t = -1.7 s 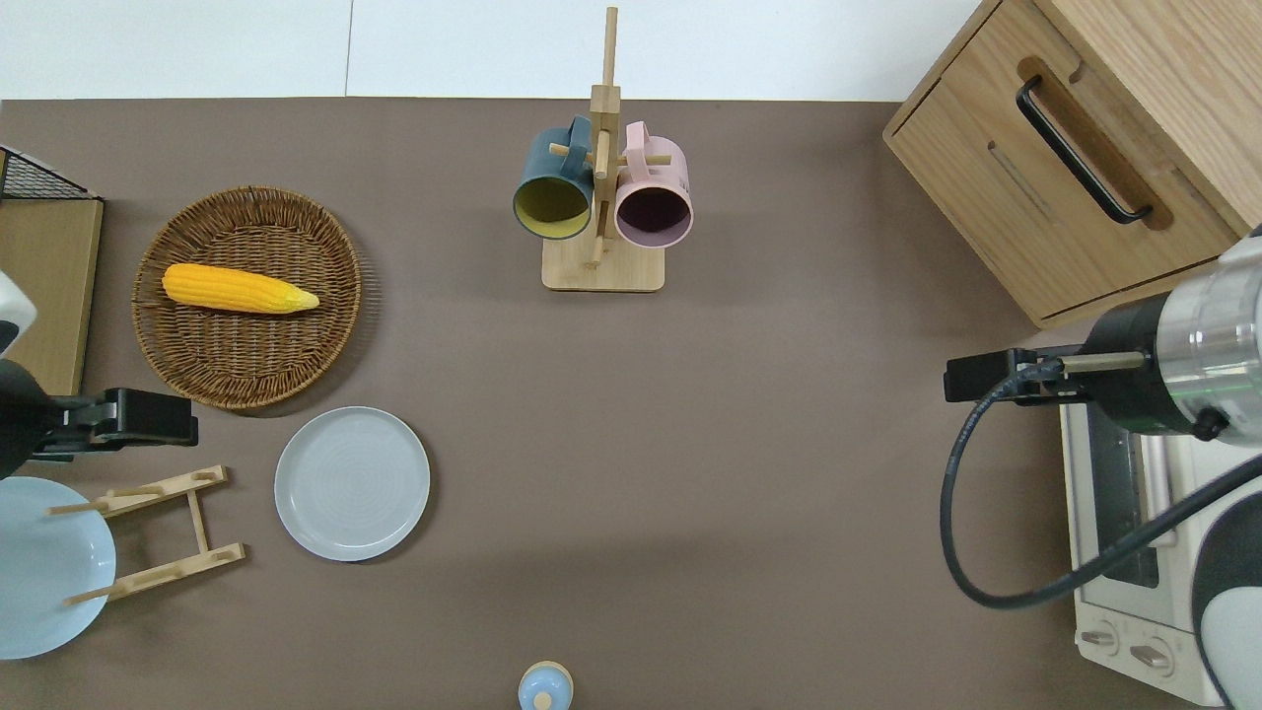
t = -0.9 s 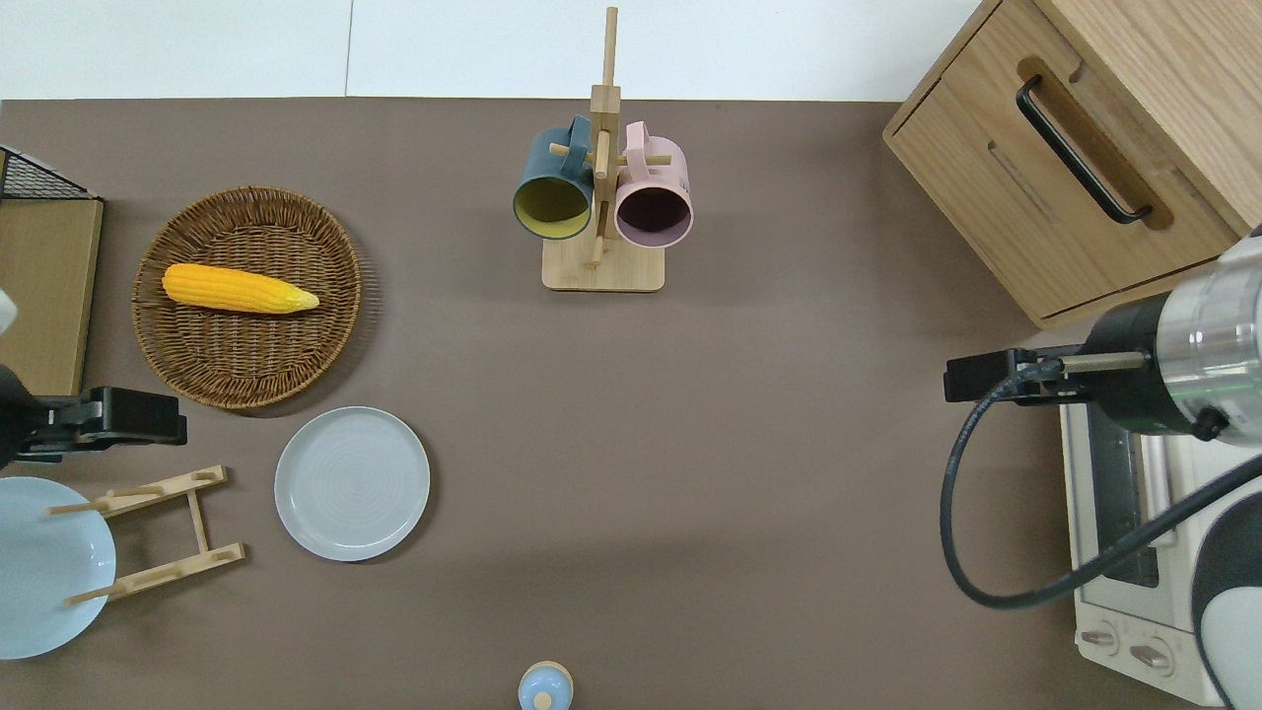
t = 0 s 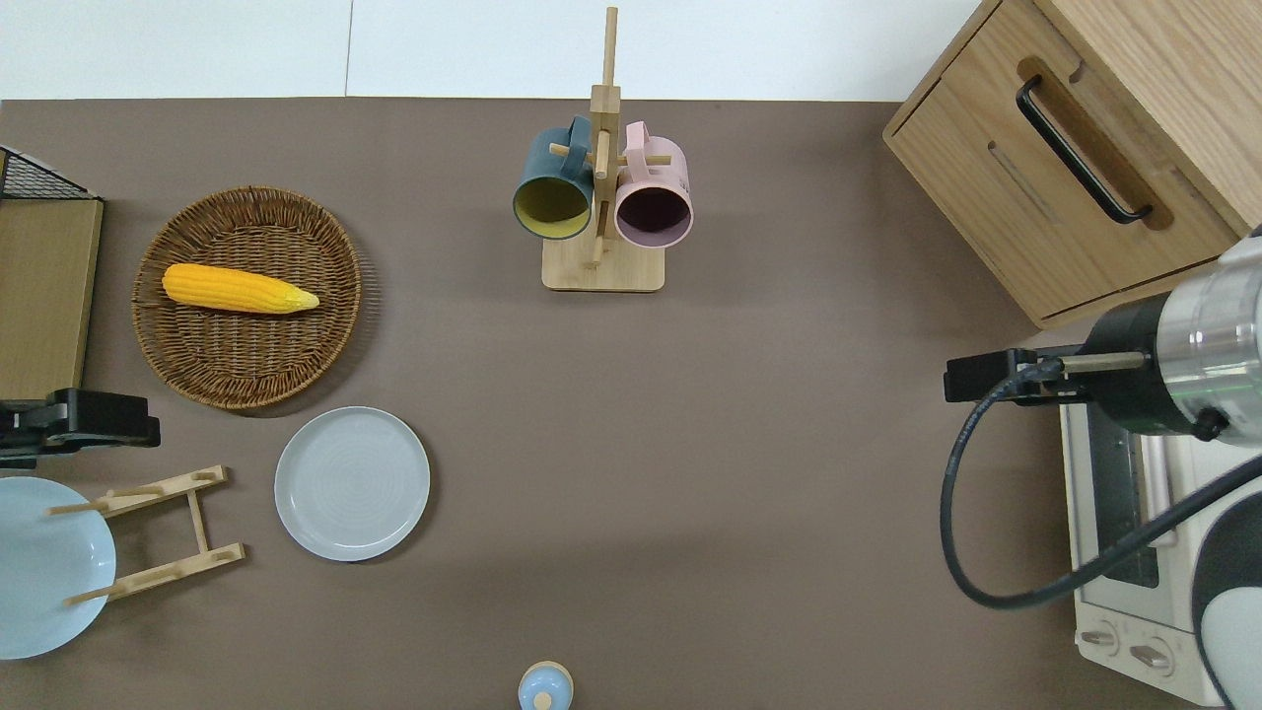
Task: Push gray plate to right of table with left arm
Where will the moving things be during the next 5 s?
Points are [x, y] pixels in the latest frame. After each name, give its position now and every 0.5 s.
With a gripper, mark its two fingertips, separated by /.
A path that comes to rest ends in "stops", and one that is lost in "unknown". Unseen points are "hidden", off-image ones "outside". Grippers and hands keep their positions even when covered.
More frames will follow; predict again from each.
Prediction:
gray plate: [353, 483] [353, 483] [353, 483] [353, 483] [353, 483] [353, 483] [352, 483] [351, 484] [361, 484] [404, 480] [463, 478]
robot's left gripper: [148, 431]/[35, 456] [180, 441]/[75, 464] [245, 450]/[159, 471] [259, 467]/[179, 485] [281, 488]/[206, 504] [305, 503]/[237, 518] [307, 506]/[247, 519] [291, 508]/[282, 510] [291, 506]/[288, 507] [341, 503]/[339, 504] [391, 501]/[388, 502]

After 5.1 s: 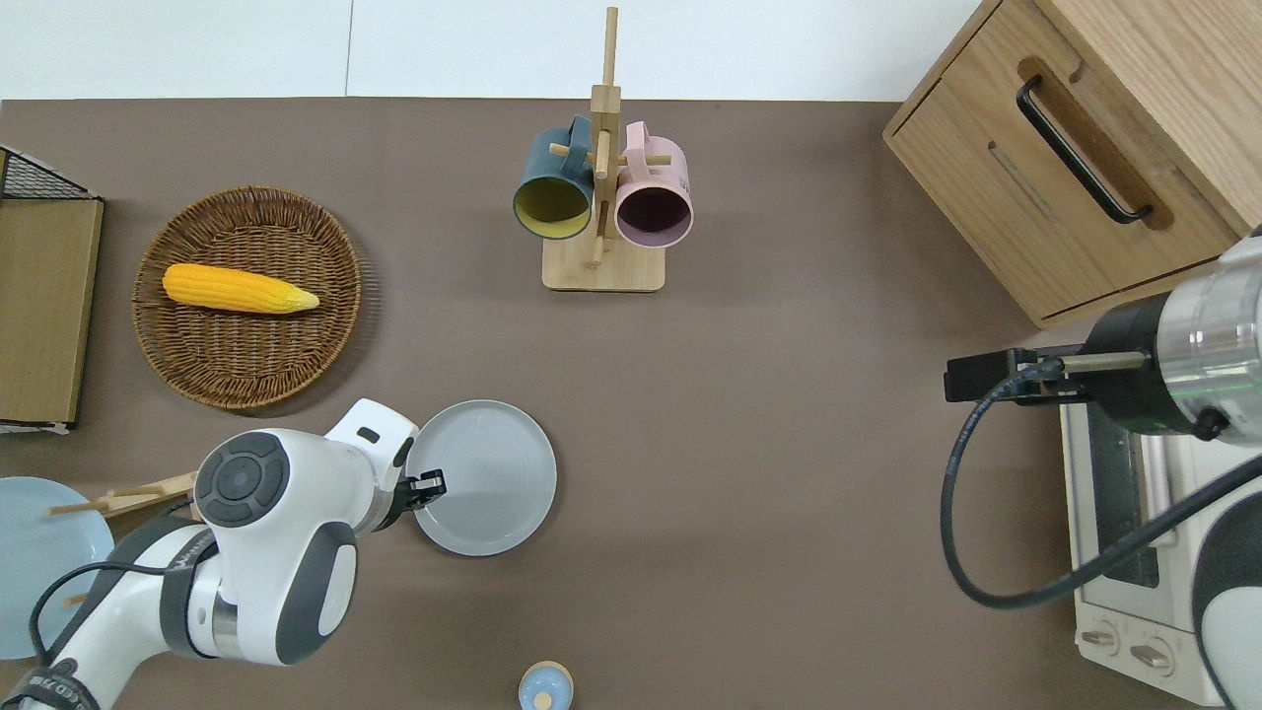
gray plate: [481, 477] [533, 479] [588, 479] [642, 479] [681, 479] [720, 479] [752, 479] [760, 477] stops
robot's left gripper: [411, 503]/[408, 503] [485, 510]/[482, 510] [537, 511]/[534, 512] [582, 513]/[580, 515] [636, 508]/[634, 509] [678, 515]/[676, 516] [703, 512]/[701, 513] [717, 486]/[670, 511] [676, 478]/[611, 501] [582, 440]/[512, 461] [449, 422]/[372, 441]

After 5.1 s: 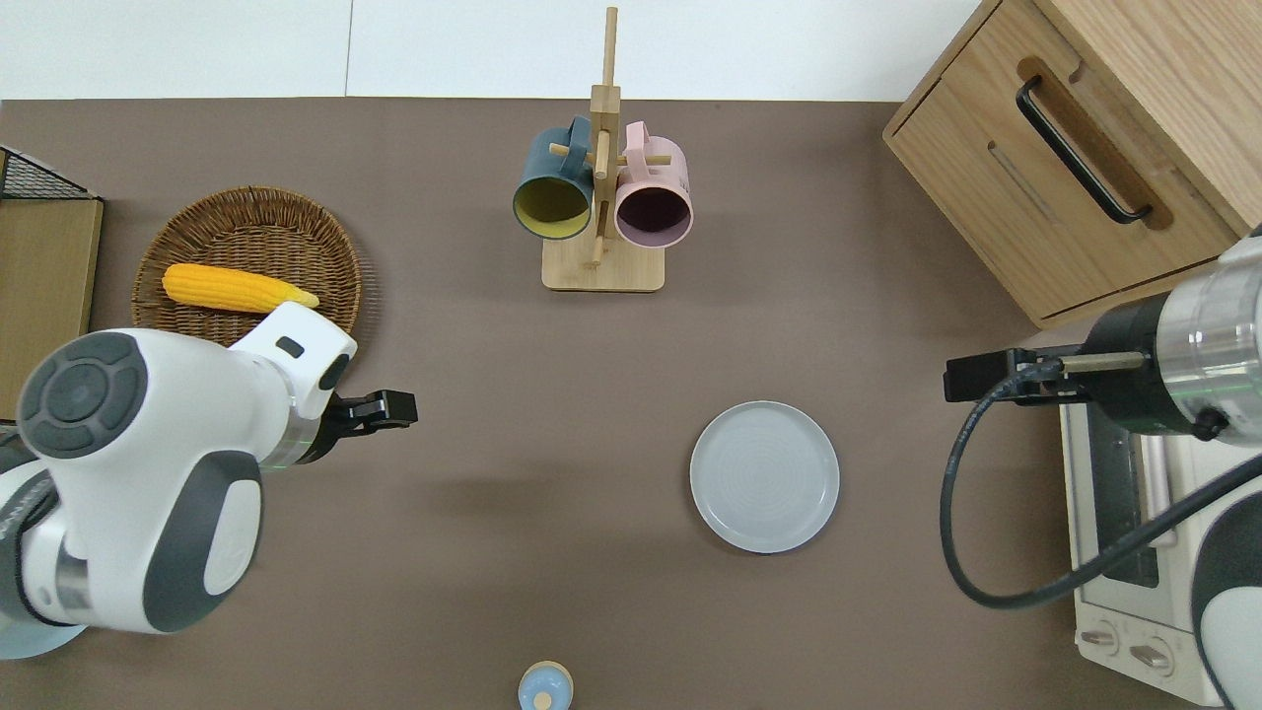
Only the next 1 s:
robot's left gripper: [414, 420]/[334, 439] [281, 419]/[186, 437] [231, 407]/[121, 426]

